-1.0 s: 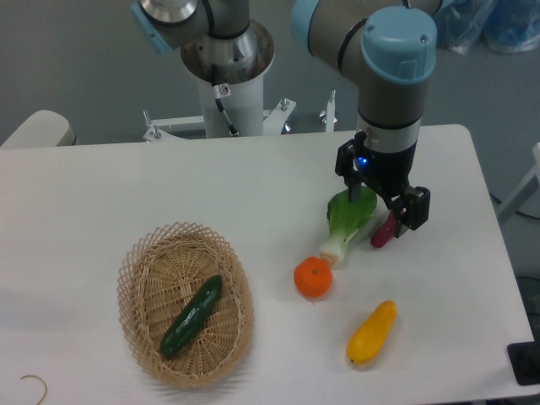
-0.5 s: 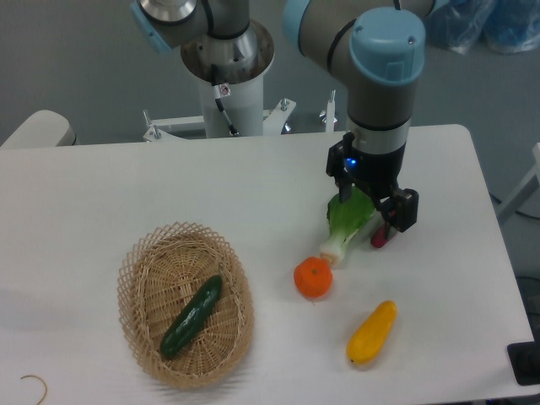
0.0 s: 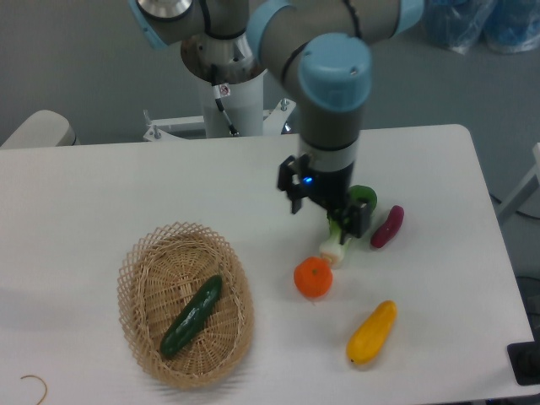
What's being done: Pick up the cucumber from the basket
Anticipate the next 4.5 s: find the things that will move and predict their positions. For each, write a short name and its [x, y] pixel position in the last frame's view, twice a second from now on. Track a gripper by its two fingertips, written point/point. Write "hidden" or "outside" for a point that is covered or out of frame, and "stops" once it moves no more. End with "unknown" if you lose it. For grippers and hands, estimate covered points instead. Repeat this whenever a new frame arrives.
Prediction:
dark green cucumber: [192, 316] [192, 316] [192, 316] [192, 316] [192, 316] [192, 316] [195, 318] [225, 308] [302, 270] [367, 234]
gripper: [343, 238]/[299, 211] [273, 252]/[228, 230] [221, 288]/[176, 272] [218, 316]/[177, 300] [215, 317]/[176, 299] [208, 319]/[181, 307] [200, 317]/[189, 310] [222, 315]/[210, 307] [314, 269]/[301, 260] [384, 230]/[372, 219]

